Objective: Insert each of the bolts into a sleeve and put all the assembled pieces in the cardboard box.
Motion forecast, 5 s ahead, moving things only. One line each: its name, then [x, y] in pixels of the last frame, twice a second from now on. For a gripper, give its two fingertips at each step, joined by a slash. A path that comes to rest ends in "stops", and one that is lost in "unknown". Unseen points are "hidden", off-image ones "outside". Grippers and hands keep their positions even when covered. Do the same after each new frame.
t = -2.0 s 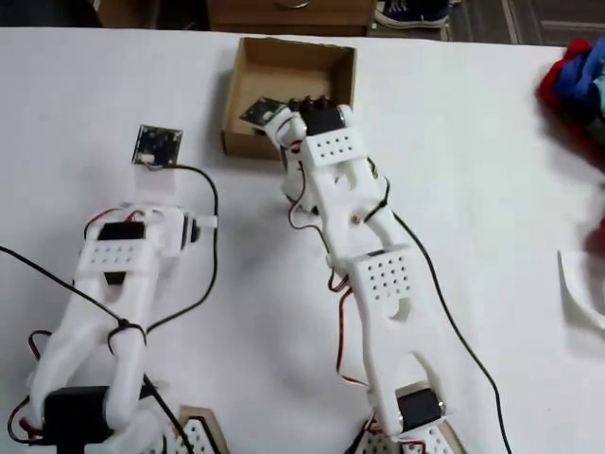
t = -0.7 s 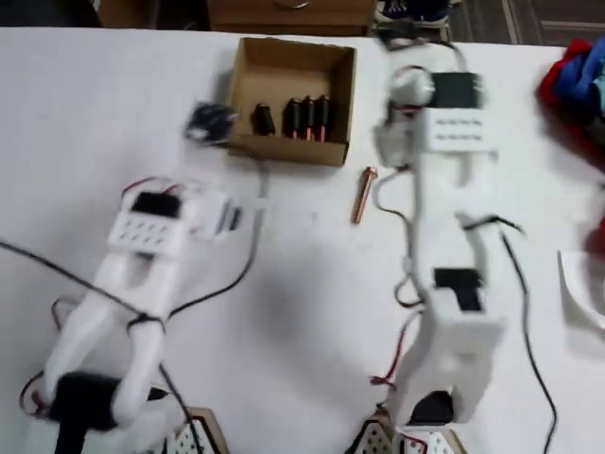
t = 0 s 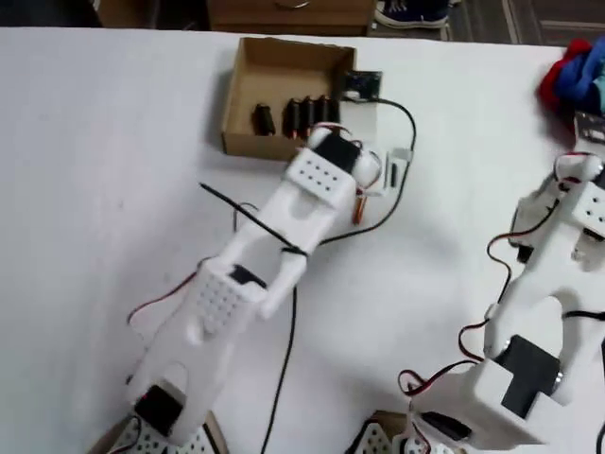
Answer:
copper bolt: [364, 195] [364, 195] [364, 195] [364, 195] [344, 228] [306, 260] [300, 258] [301, 255] [302, 233] [301, 196] [296, 162]
left gripper: [347, 194]/[372, 198] [351, 197]/[375, 203] [351, 197]/[372, 201] [356, 199]/[368, 201] [339, 224]/[351, 229] [302, 252]/[315, 255] [297, 249]/[320, 256] [298, 243]/[313, 248] [298, 217]/[311, 221] [296, 179]/[310, 183] [289, 152]/[307, 157]
right gripper: [520, 259]/[533, 264] [531, 271]/[544, 276] [531, 271]/[544, 276] [531, 271]/[544, 276] [531, 271]/[544, 276] [531, 271]/[544, 276] [531, 271]/[544, 276] [532, 271]/[544, 275] [499, 261]/[513, 265] [440, 242]/[458, 245] [372, 213]/[392, 211]

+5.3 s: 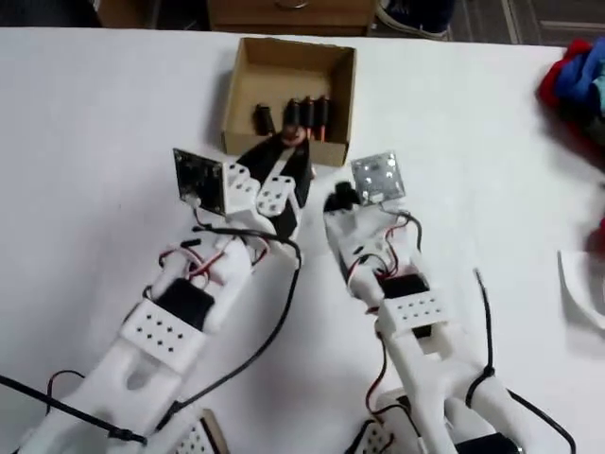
copper bolt: [294, 141] [303, 133] [299, 130] [303, 120] [310, 126] [312, 131] [312, 133] [319, 138] [321, 148] [322, 149] [316, 89]
black sleeve: [343, 191] [322, 188] [320, 180] [321, 175] [323, 172] [325, 169] [325, 167] [323, 157] [322, 157] [322, 155] [316, 90]
left gripper: [285, 135]/[305, 141] [293, 127]/[315, 132] [288, 123]/[310, 128] [292, 111]/[315, 117] [299, 118]/[322, 123] [301, 124]/[323, 128] [301, 127]/[322, 132] [308, 133]/[328, 138] [304, 146]/[322, 150] [268, 92]/[280, 89] [188, 192]/[197, 193]
right gripper: [332, 196]/[353, 190] [314, 192]/[333, 186] [311, 184]/[330, 178] [312, 178]/[331, 173] [313, 174]/[333, 170] [316, 172]/[336, 167] [315, 170]/[335, 165] [313, 157]/[334, 152] [312, 157]/[334, 152] [311, 155]/[334, 150] [307, 95]/[327, 90]

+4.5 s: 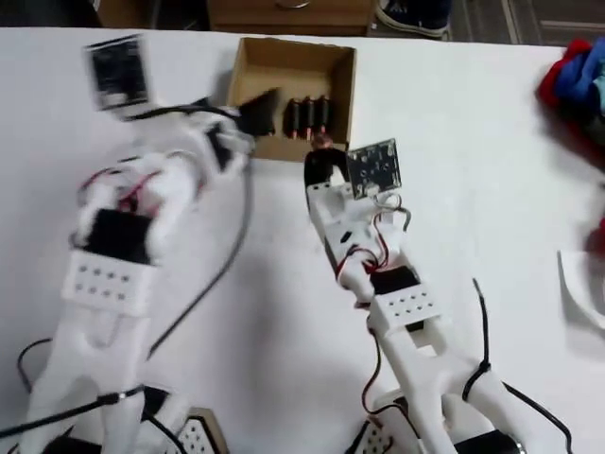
copper bolt: [322, 149] [316, 89] [257, 64] [250, 79] [242, 94] [243, 108] [243, 114] stops
black sleeve: [322, 155] [316, 90] [257, 66] [250, 80] [242, 95] [243, 109] [242, 115] stops
left gripper: [268, 92]/[280, 89] [188, 192]/[197, 193] [167, 198]/[175, 197] [167, 198]/[175, 197] [167, 198]/[175, 197] [167, 198]/[175, 197] [167, 198]/[175, 197] [164, 197]/[173, 196] [172, 222]/[182, 221] [184, 253]/[194, 252] [195, 284]/[205, 284]
right gripper: [311, 155]/[334, 150] [307, 95]/[327, 90] [247, 69]/[268, 62] [240, 83]/[260, 78] [233, 97]/[253, 94] [232, 109]/[254, 105] [252, 87]/[269, 83] [306, 90]/[324, 86] [342, 145]/[359, 142] [371, 209]/[386, 208] [400, 274]/[414, 274]

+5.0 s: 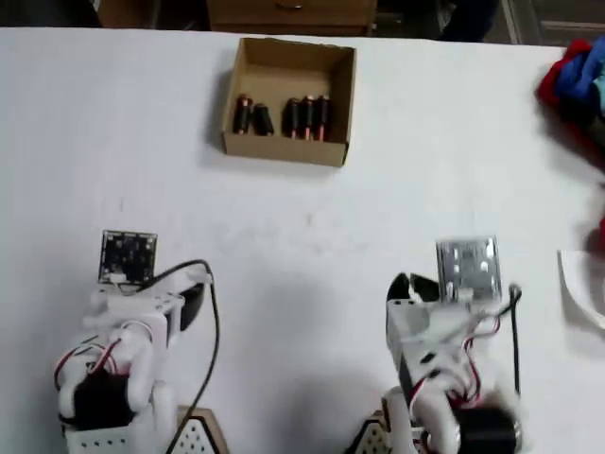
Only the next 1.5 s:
left gripper: [195, 284]/[205, 284] [203, 313]/[214, 312] [217, 318]/[229, 318] [216, 311]/[226, 311]
right gripper: [400, 274]/[414, 274] [382, 303]/[397, 303] [414, 317]/[426, 318] [399, 313]/[412, 313]

